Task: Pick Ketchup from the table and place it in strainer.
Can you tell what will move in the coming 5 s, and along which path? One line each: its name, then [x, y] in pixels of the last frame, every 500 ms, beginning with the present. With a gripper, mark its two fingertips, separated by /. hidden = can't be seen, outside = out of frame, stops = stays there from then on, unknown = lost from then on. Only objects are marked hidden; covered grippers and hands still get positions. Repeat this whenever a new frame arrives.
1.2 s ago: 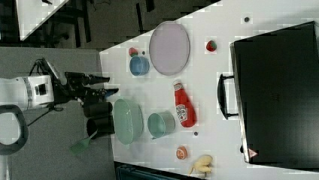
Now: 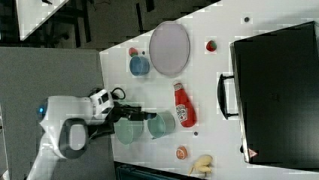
red ketchup bottle: [184, 106] [184, 106] [185, 106] [181, 107] [174, 107] [167, 108] [146, 112] [124, 116] [116, 119] [122, 120] [126, 121]
black robot gripper: [142, 109]/[156, 115] [162, 106]/[171, 110] [178, 106]/[184, 108] [180, 107]/[185, 110] [174, 108]/[181, 111] [169, 110]/[175, 113] [147, 114]/[153, 117] [125, 119]/[131, 121] [116, 122]/[122, 125] [121, 125]/[128, 127] [124, 124]/[132, 126]

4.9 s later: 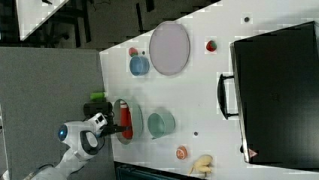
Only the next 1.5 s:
black robot gripper: [124, 127]/[132, 128] [123, 112]/[133, 120] [123, 97]/[135, 112] [122, 81]/[136, 104]

